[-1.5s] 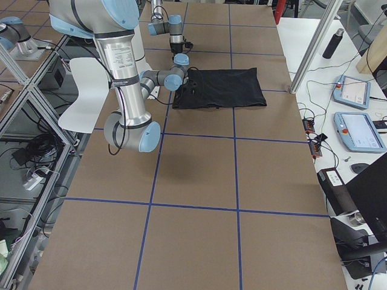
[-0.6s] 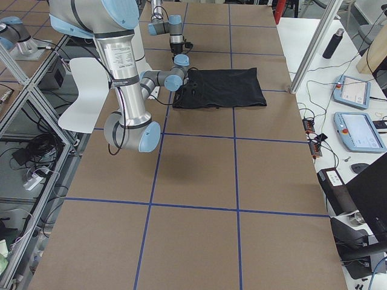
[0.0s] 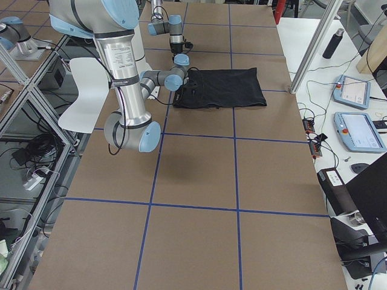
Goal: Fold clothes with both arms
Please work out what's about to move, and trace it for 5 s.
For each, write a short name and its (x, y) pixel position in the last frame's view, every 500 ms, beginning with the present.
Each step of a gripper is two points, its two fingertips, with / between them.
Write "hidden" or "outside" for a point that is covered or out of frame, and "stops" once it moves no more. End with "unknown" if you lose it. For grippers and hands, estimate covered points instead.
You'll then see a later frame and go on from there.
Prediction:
black garment: (220, 89) (220, 89) (220, 88) (216, 89) (211, 91) (212, 91) (216, 90) (221, 89) (227, 88) (229, 88) (230, 89)
robot's left gripper: (178, 73)/(178, 73) (178, 73)/(178, 73) (178, 73)/(178, 73) (176, 69)/(176, 69) (169, 67)/(170, 67) (169, 65)/(169, 65) (187, 54)/(187, 54) (207, 53)/(208, 53) (227, 57)/(227, 57) (238, 56)/(238, 56) (242, 60)/(242, 60)
robot's right gripper: (180, 101)/(178, 106) (179, 103)/(179, 104) (180, 101)/(180, 101) (172, 97)/(172, 98) (168, 97)/(168, 97) (177, 93)/(177, 93) (189, 86)/(189, 86) (206, 82)/(206, 83) (228, 80)/(228, 80) (238, 86)/(238, 86) (238, 89)/(238, 89)

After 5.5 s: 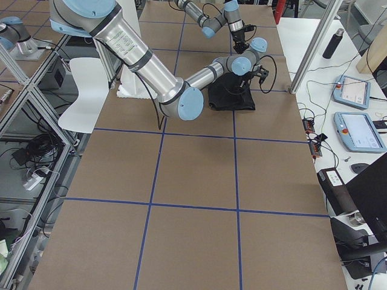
robot's left gripper: (244, 60)/(244, 60) (245, 62)/(249, 62) (245, 54)/(254, 54) (237, 47)/(245, 48) (234, 46)/(243, 46) (234, 45)/(243, 45) (234, 45)/(243, 45) (234, 45)/(243, 45) (233, 41)/(239, 42) (228, 29)/(230, 32) (227, 11)/(225, 16)
robot's right gripper: (240, 90)/(240, 90) (245, 90)/(243, 94) (250, 81)/(245, 91) (239, 78)/(236, 89) (234, 88)/(232, 98) (238, 98)/(236, 108) (241, 102)/(240, 112) (242, 102)/(241, 112) (256, 100)/(256, 111) (261, 110)/(264, 122) (249, 137)/(254, 152)

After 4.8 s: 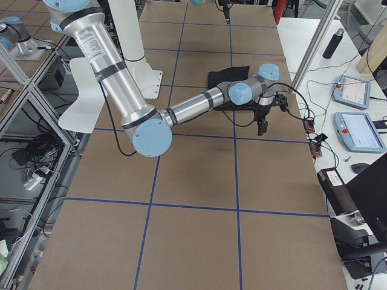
robot's left gripper: (228, 16)/(227, 21) (225, 5)/(222, 11) outside/(221, 6) outside/(220, 6) outside/(215, 1) outside outside outside stops
robot's right gripper: (253, 127)/(257, 140) (248, 151)/(252, 168) (237, 163)/(240, 183) (224, 172)/(226, 193) (217, 178)/(217, 198) (213, 176)/(211, 197) (208, 179)/(205, 199) (207, 181)/(205, 201) (207, 181)/(205, 202) (207, 183)/(204, 203) (207, 184)/(203, 205)

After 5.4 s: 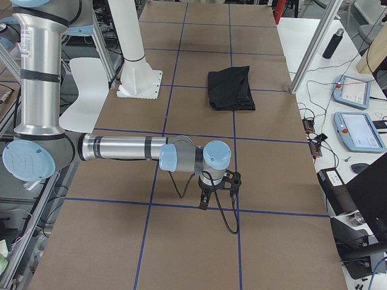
robot's right gripper: (207, 185)/(203, 205) (208, 184)/(204, 205) (210, 185)/(206, 206) (216, 187)/(212, 207) (217, 188)/(213, 208) (217, 188)/(213, 208) (220, 185)/(218, 206) stops

